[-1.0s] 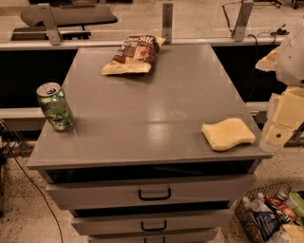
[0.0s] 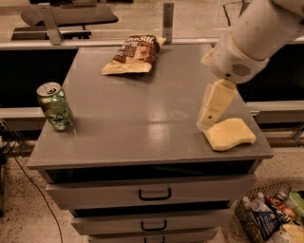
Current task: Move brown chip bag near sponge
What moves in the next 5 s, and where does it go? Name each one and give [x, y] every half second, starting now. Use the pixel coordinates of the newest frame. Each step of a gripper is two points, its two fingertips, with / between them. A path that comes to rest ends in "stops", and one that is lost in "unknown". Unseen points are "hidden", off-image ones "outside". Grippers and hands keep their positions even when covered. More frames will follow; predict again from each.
robot gripper with yellow fingers: [202, 128]/[201, 117] [173, 104]/[172, 95] [163, 88]/[162, 80] [156, 81]/[156, 73] [148, 69]/[148, 61] [142, 66]/[143, 57] [135, 63]/[136, 55] [131, 62]/[133, 54] [131, 60]/[133, 56] [136, 56]/[137, 55] [143, 52]/[143, 51]

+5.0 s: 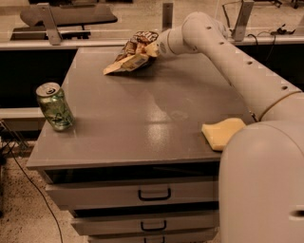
brown chip bag: [136, 53] [145, 60] [153, 67] [170, 80] [184, 90] [184, 94] [182, 97] [183, 98] [189, 100] stops
robot gripper with yellow fingers: [143, 52]/[143, 51] [151, 58]/[152, 57] [160, 64]/[161, 63] [178, 76]/[179, 75] [193, 86]/[194, 85] [192, 93]/[192, 92] [186, 101]/[189, 96] [182, 107]/[185, 98] [184, 109]/[186, 95] [202, 93]/[202, 84] [222, 77]/[221, 71]

